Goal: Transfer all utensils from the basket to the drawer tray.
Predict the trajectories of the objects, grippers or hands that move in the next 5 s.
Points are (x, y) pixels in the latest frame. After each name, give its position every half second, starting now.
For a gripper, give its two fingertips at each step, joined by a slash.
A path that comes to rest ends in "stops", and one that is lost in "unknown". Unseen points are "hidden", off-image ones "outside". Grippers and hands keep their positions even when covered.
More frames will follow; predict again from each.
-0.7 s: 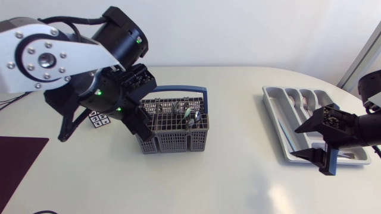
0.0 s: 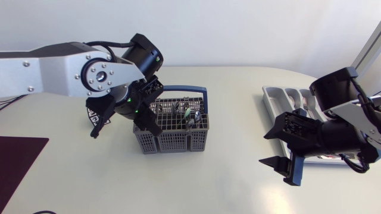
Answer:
small metal spoon: hidden hidden hidden hidden hidden (162, 114) (183, 120) (190, 118) (198, 120) (238, 129) (278, 138)
robot's left gripper: (141, 112)/(147, 118) (143, 118)/(145, 121) (141, 117)/(142, 117) (138, 106)/(138, 106) (127, 93)/(128, 93) (149, 97)/(149, 97) (169, 105)/(170, 105) (176, 105)/(176, 105) (176, 104)/(176, 104) (170, 68)/(188, 73) (164, 69)/(185, 76)
robot's right gripper: (260, 164)/(265, 140) (257, 167)/(262, 141) (255, 169)/(260, 143) (251, 170)/(257, 144) (245, 168)/(251, 141) (217, 141)/(231, 111) (186, 136)/(199, 109) (181, 123)/(188, 111) (184, 118)/(184, 117) (191, 130)/(191, 130) (259, 133)/(259, 133)

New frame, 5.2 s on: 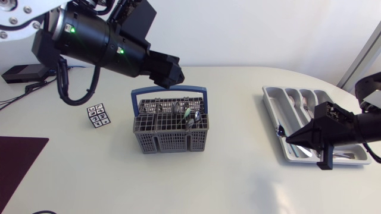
small metal spoon: (294, 141) (309, 146) (323, 151) (335, 155) stops
robot's left gripper: (164, 72)/(185, 80) (164, 81)/(183, 92) (164, 87)/(183, 99) (163, 96)/(181, 108) (154, 107)/(171, 121) (144, 112)/(161, 127) (142, 112)/(159, 126) stops
robot's right gripper: (285, 142)/(285, 142) (328, 146)/(328, 146) (332, 155)/(332, 148) (309, 139)/(312, 123) (238, 140)/(245, 125) (195, 132)/(209, 124) (189, 123)/(201, 122) (185, 124)/(194, 123) (185, 125)/(188, 125) (185, 115)/(185, 115) (183, 117)/(190, 116)

